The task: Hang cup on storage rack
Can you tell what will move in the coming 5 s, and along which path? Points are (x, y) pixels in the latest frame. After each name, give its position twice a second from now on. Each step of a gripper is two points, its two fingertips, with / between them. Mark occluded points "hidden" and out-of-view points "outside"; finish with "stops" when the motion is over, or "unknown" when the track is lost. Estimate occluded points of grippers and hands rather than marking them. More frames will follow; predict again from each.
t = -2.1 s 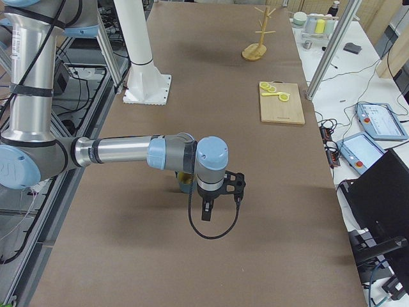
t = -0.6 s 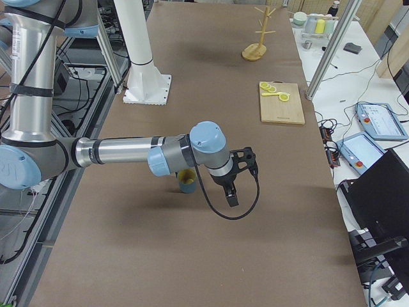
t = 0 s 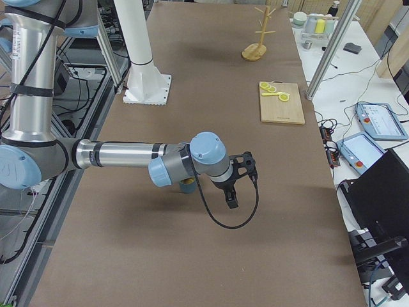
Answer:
blue cup with yellow interior: (187, 182) (187, 182) (187, 182) (187, 182) (187, 182) (187, 182) (189, 180) (202, 168) (223, 145) (239, 122) (233, 100)
robot's right gripper: (230, 180)/(236, 202) (226, 168)/(230, 188) (202, 167)/(205, 185) (189, 172)/(192, 189) (187, 178)/(189, 190) (187, 181)/(189, 190) (190, 184)/(190, 184) (201, 176)/(201, 177) (225, 151)/(225, 152) (236, 122)/(236, 122) (228, 96)/(228, 97)

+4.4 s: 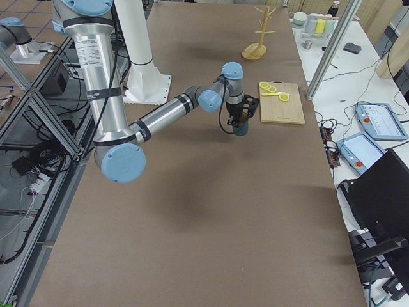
blue cup with yellow interior: (240, 125) (234, 103) (228, 87) (225, 86) (221, 85) stops
robot's left gripper: outside outside outside outside outside outside outside (240, 1)/(236, 5) (236, 20)/(231, 23) (232, 43)/(226, 47) (225, 65)/(218, 70)
robot's right gripper: (237, 126)/(236, 127) (229, 99)/(229, 100) (223, 86)/(222, 86) (217, 83)/(216, 84) (216, 84)/(215, 84) (222, 82)/(217, 84) (234, 81)/(224, 90) (245, 99)/(239, 110) (254, 124)/(253, 138) (249, 155)/(250, 174) (235, 179)/(237, 200)

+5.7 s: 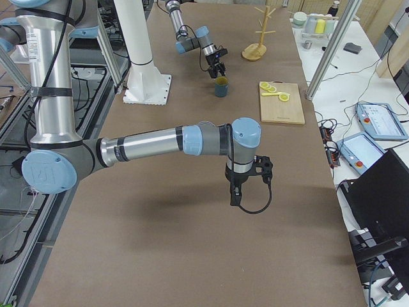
blue cup with yellow interior: (221, 87) (221, 87) (221, 87) (221, 87) (221, 87) (221, 86) (223, 82) (232, 74) (241, 63) (251, 48) (262, 33)
robot's left gripper: (222, 81)/(216, 85) (222, 83)/(218, 86) (221, 84)/(219, 86) (221, 84)/(219, 86) (222, 84)/(220, 86) (222, 85)/(221, 86) (222, 84)/(222, 84) (229, 78)/(229, 78) (240, 65)/(240, 65) (246, 53)/(246, 53) (251, 43)/(251, 43)
robot's right gripper: (232, 182)/(233, 204) (232, 182)/(233, 204) (232, 182)/(233, 204) (232, 182)/(234, 204) (232, 182)/(233, 204) (232, 182)/(233, 204) (232, 183)/(233, 204) (230, 184)/(231, 206) (228, 186)/(228, 208) (226, 188)/(226, 209) (223, 191)/(224, 213)

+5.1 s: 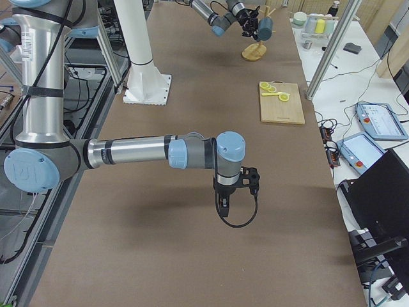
blue cup with yellow interior: (265, 29) (271, 20) (275, 16) (274, 16) (272, 17) (270, 18) (268, 19) (268, 19) stops
robot's left gripper: (253, 41)/(253, 40) (259, 33)/(259, 33) (264, 26)/(264, 26) (263, 27)/(263, 26) (261, 28)/(262, 28) (260, 28)/(260, 28) (257, 29)/(258, 29) (256, 30)/(257, 30) (256, 30)/(256, 30) (253, 33)/(258, 26) (250, 33)/(258, 22)

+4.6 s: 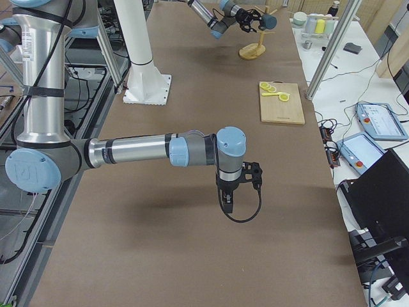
robot's left gripper: (253, 33)/(258, 26) (250, 33)/(258, 21) (249, 26)/(257, 13) (244, 29)/(249, 13) (237, 29)/(237, 15) (234, 27)/(230, 19) (235, 29)/(229, 27) (240, 25)/(233, 29) (245, 16)/(238, 25) (248, 0)/(241, 11) outside/(236, 2)

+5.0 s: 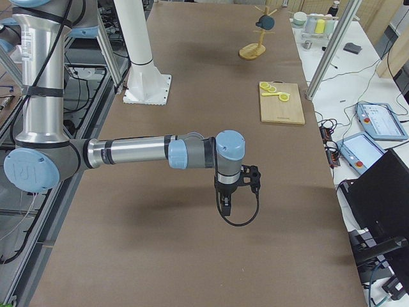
robot's left gripper: outside/(236, 2) outside outside outside stops
robot's right gripper: (224, 192)/(225, 213) (223, 194)/(224, 216) (222, 195)/(223, 217) (222, 195)/(223, 217) (221, 198)/(221, 220) (218, 201)/(218, 223) stops

